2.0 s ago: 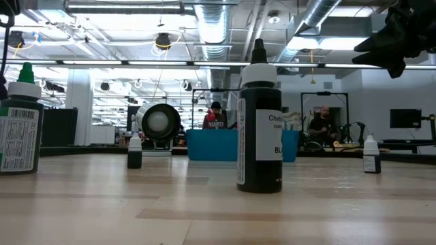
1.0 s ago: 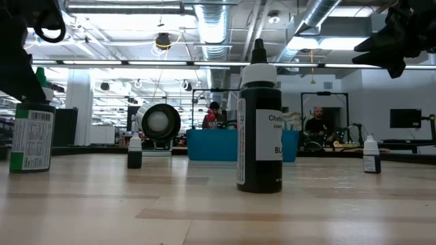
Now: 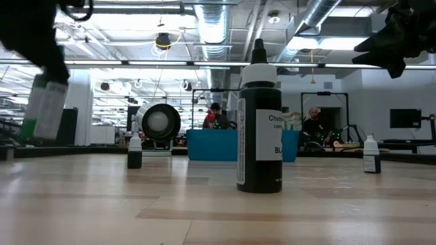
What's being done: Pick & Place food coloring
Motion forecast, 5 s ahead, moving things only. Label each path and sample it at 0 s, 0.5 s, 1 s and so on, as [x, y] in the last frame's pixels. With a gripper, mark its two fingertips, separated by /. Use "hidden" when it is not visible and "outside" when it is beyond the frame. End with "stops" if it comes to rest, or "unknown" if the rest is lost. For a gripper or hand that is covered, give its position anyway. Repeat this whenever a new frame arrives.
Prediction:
large green-capped food coloring bottle: [46, 95] [121, 36] [178, 30] [194, 53] [210, 76] [218, 95] [216, 108] [213, 121] [211, 130] [210, 132] [209, 133]
robot's left gripper: [70, 80]/[71, 78] [131, 28]/[135, 25] [182, 23]/[187, 19] [210, 40]/[216, 36] [223, 73]/[228, 71] [220, 96]/[224, 95] [216, 109]/[220, 108] [213, 118]/[216, 118] [218, 123]/[222, 123] [211, 131]/[215, 131] [212, 129]/[216, 130]

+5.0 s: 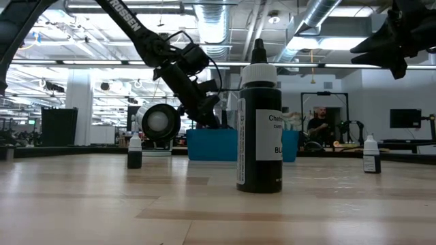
robot's left gripper: [212, 129]/[216, 130] [210, 129]/[214, 129] [211, 129]/[215, 129] [208, 128]/[212, 129] [209, 129]/[213, 129] [209, 128]/[215, 130] [212, 106]/[220, 106] [211, 66]/[218, 59] [188, 42]/[196, 27] [154, 54]/[163, 37] [140, 66]/[149, 49]
robot's right gripper: [350, 53]/[351, 61] [350, 53]/[351, 61] [350, 53]/[351, 61] [350, 53]/[351, 61] [350, 53]/[351, 61] [351, 55]/[351, 63] [350, 54]/[351, 62] [356, 36]/[353, 46] outside/[365, 3] outside outside

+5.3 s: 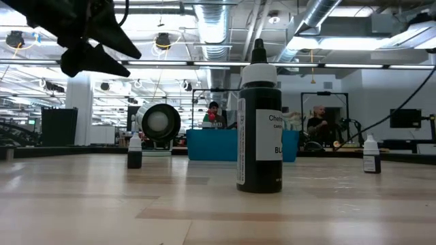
robot's left gripper: [131, 73]/[140, 57] [126, 72]/[133, 56] [127, 72]/[132, 57] [137, 67]/[141, 53] [122, 57]/[118, 40] [108, 74]/[102, 58] [101, 81]/[96, 67] [102, 83]/[98, 69] [102, 81]/[98, 67] [99, 76]/[89, 59] [101, 76]/[92, 61]

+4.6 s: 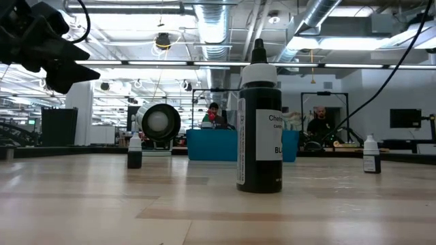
large red-capped food coloring bottle: hidden hidden hidden hidden [315, 38] [283, 47] hidden [238, 97] hidden hidden hidden
robot's left gripper: [100, 76]/[89, 59] [101, 76]/[92, 61] [101, 75]/[90, 60] [101, 74]/[89, 60] [102, 72]/[91, 57] [109, 79]/[104, 67] [112, 81]/[107, 68] [111, 86]/[108, 74] stops
robot's right gripper: outside outside outside [417, 12]/[418, 19] [317, 27]/[320, 28] [273, 41]/[275, 42] [247, 71]/[248, 71] [241, 103]/[242, 102] [240, 120]/[241, 119] [246, 127]/[246, 126] [246, 128]/[247, 126]

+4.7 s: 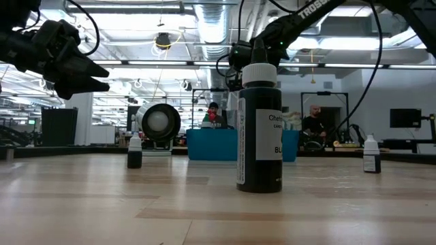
robot's left gripper: [109, 89]/[109, 77] [109, 89]/[109, 77] [110, 89]/[109, 77] [110, 89]/[109, 77] [110, 89]/[109, 77] [110, 88]/[108, 78] [108, 93]/[105, 84] [108, 92]/[106, 83] [107, 93]/[105, 84] stops
robot's right gripper: [248, 128]/[248, 126] [245, 128]/[246, 126] [245, 128]/[246, 125] [247, 129]/[248, 125] [248, 121]/[249, 116] [262, 102]/[261, 100] [259, 48]/[257, 53] [271, 9]/[264, 24] [312, 21]/[295, 42] [301, 15]/[282, 47] [290, 44]/[274, 73]

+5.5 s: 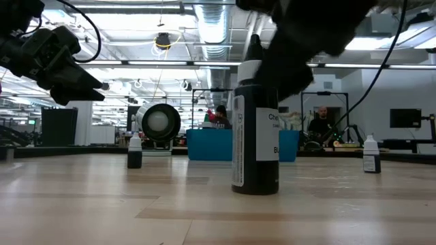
large black-capped food coloring bottle: [255, 119] [253, 119] [260, 117] [262, 97] [249, 55] [242, 38] [239, 46] [226, 79] [227, 112] [223, 127] [223, 133]
robot's right gripper: [269, 93]/[257, 115] [249, 90]/[243, 112] [245, 94]/[242, 104] [241, 78]/[239, 87] [231, 37]/[232, 45] [242, 22]/[244, 27] [233, 37]/[237, 40] [219, 70]/[223, 72] [219, 105]/[223, 105] [216, 116]/[220, 116] [218, 121]/[223, 120]

